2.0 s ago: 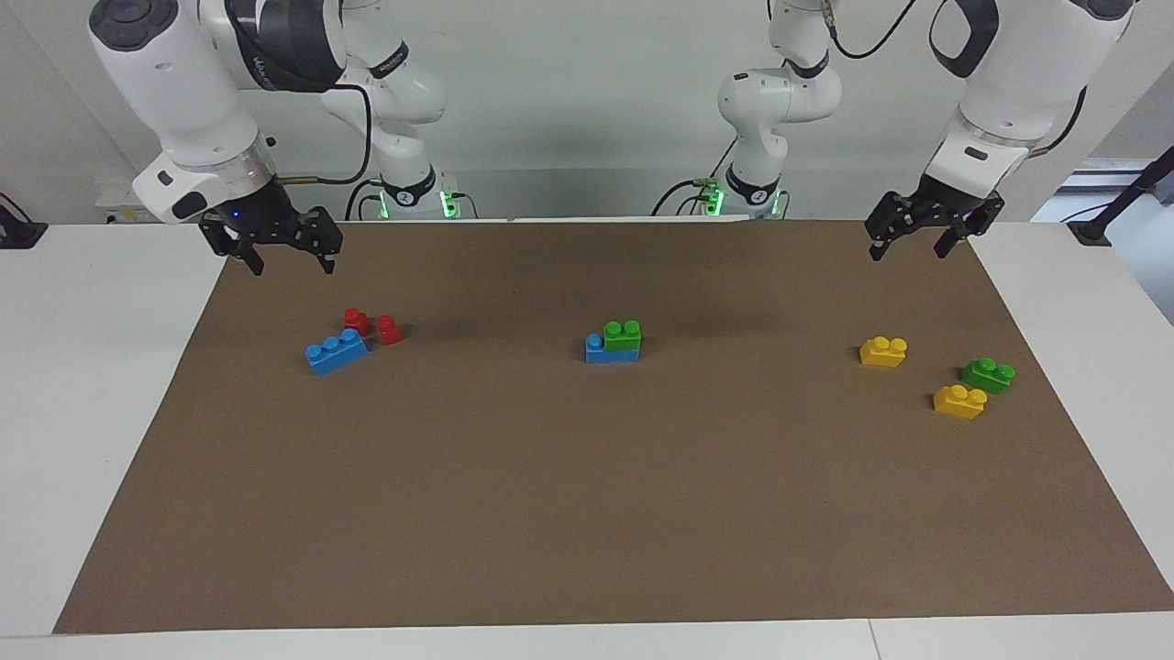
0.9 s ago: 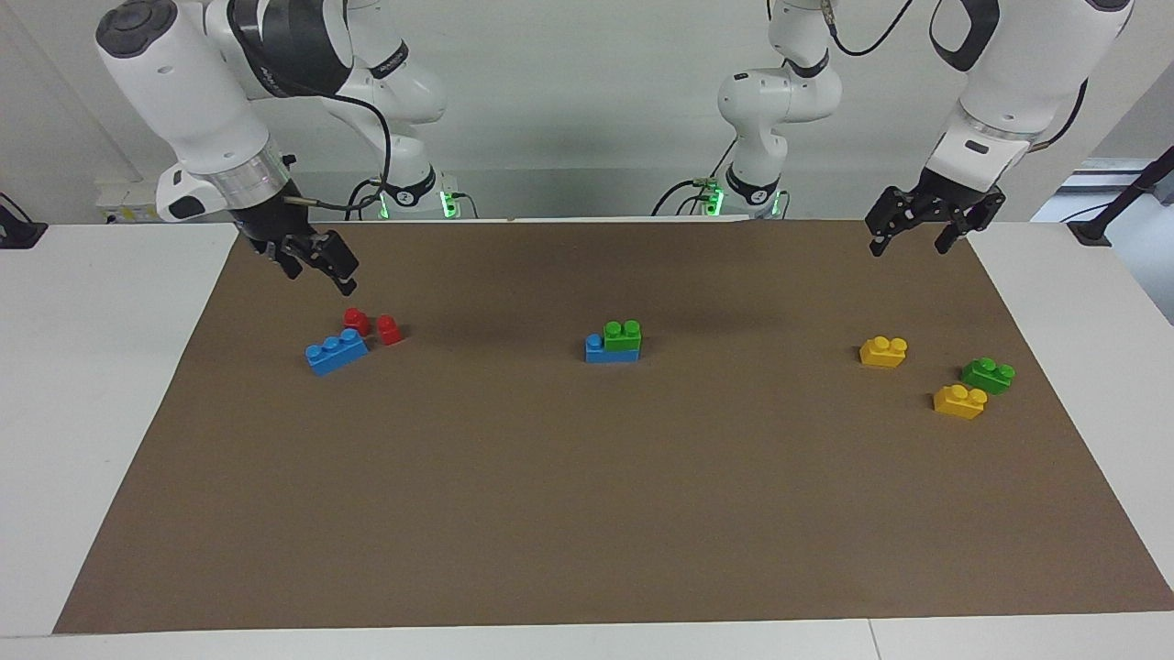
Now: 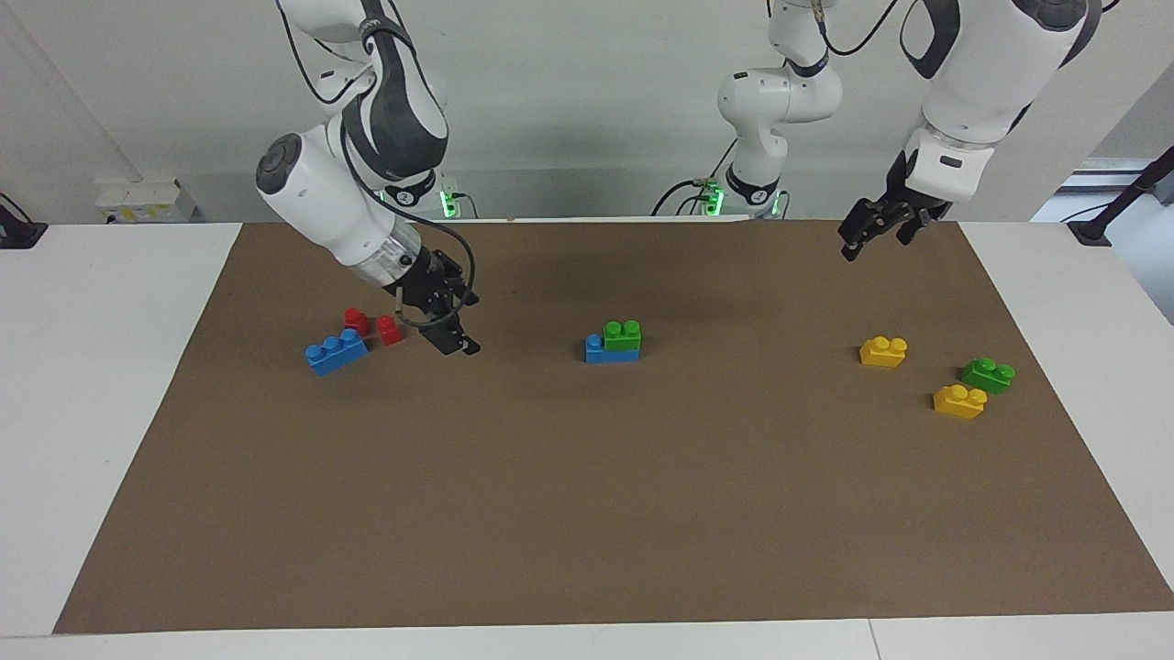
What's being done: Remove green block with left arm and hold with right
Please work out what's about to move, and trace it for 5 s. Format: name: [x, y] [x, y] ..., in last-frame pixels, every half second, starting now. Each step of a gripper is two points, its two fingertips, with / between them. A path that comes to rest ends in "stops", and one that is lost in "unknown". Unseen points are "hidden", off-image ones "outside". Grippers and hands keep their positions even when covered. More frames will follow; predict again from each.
robot's left gripper: [853, 256]/[904, 241] [802, 257]/[835, 225] [758, 265]/[764, 225] [717, 283]/[708, 243] [675, 315]/[663, 276] [654, 326]/[638, 288] [630, 331]/[616, 294] [628, 342]/[614, 305] [628, 354]/[615, 317] [624, 359]/[616, 332] [624, 356]/[620, 343]
robot's right gripper: [474, 305]/[475, 350] [544, 328]/[543, 372] [570, 324]/[574, 365] [587, 332]/[589, 371] [595, 343]/[595, 376] [597, 355]/[597, 370] stops

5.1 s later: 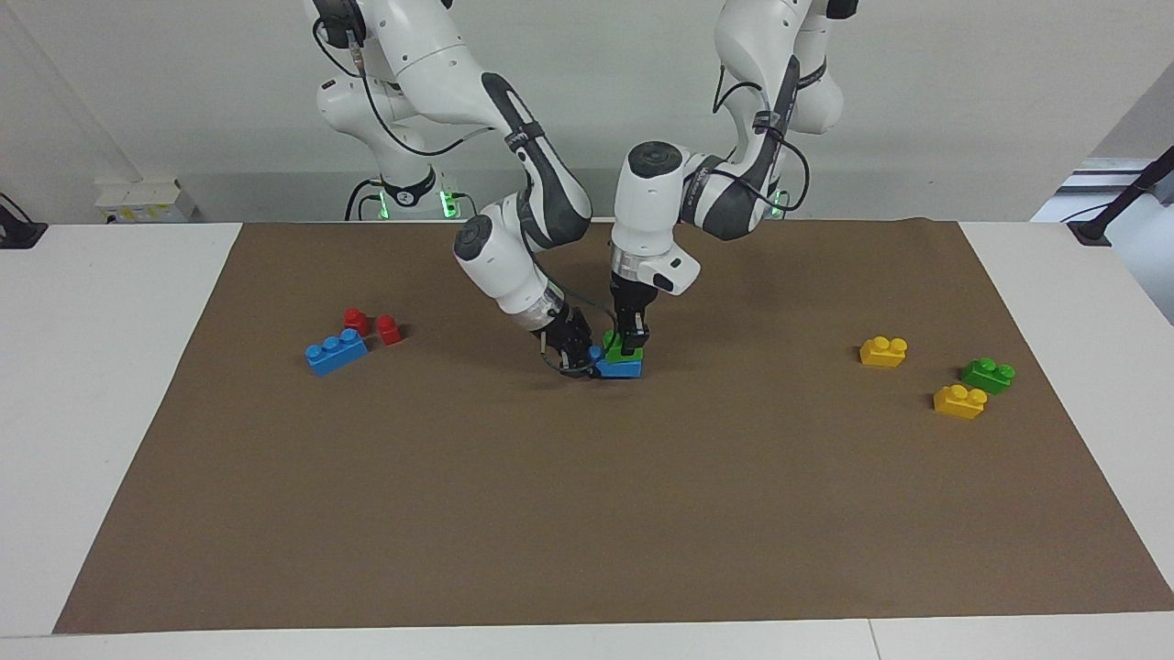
green block: [624, 348] [642, 327] [686, 323] [795, 317] [853, 339] [888, 374] [883, 404] [880, 421] stops
long blue block: [614, 363] [604, 371] [508, 383] [390, 390] [379, 389] [397, 386] stops
robot's left gripper: [626, 356]/[622, 342] [647, 334]/[642, 321] [686, 332]/[681, 317] [807, 325]/[805, 309] [884, 329]/[883, 314] [896, 386]/[894, 371] [892, 418]/[890, 402] [887, 430]/[884, 415] [892, 437]/[889, 418] [906, 452]/[900, 410] [919, 431]/[922, 389]
robot's right gripper: [598, 362]/[598, 376] [590, 371]/[589, 385] [498, 385]/[497, 401] [362, 393]/[359, 409] [370, 394]/[368, 409] [387, 390]/[385, 405] [386, 380]/[383, 410] [370, 363]/[367, 405] [335, 296]/[355, 329] [270, 227]/[322, 239] [239, 223]/[303, 226]

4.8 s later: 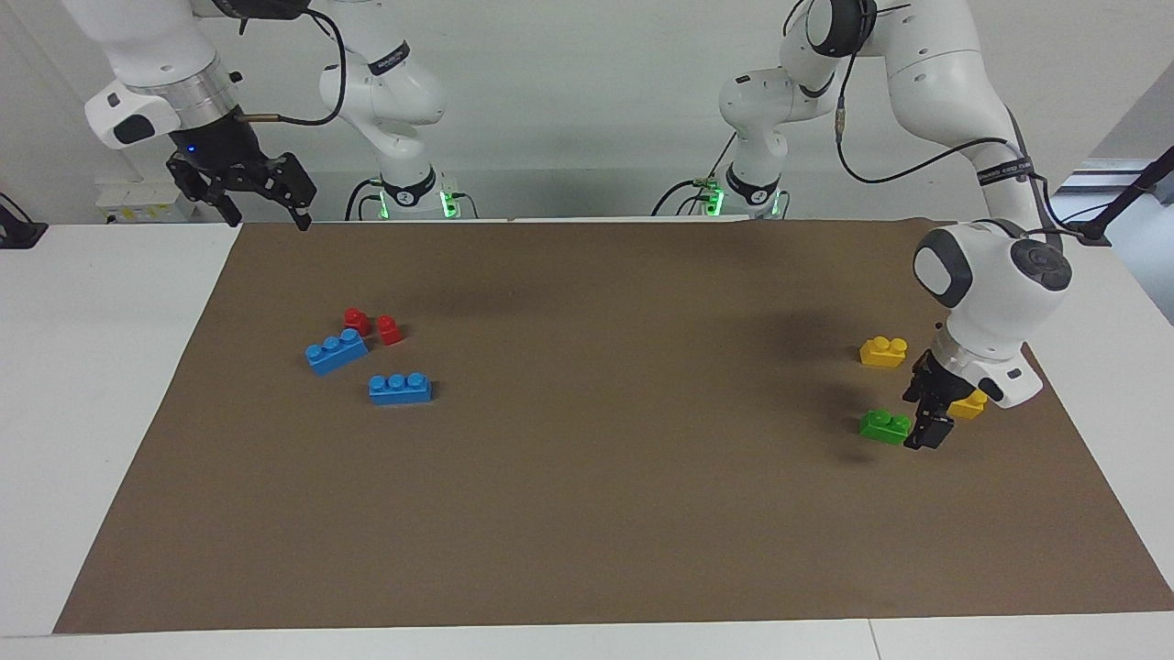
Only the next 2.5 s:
robot's left gripper: [915, 444]/[913, 402] [929, 383]/[950, 348] [907, 299]/[957, 283] [890, 235]/[951, 232] stops

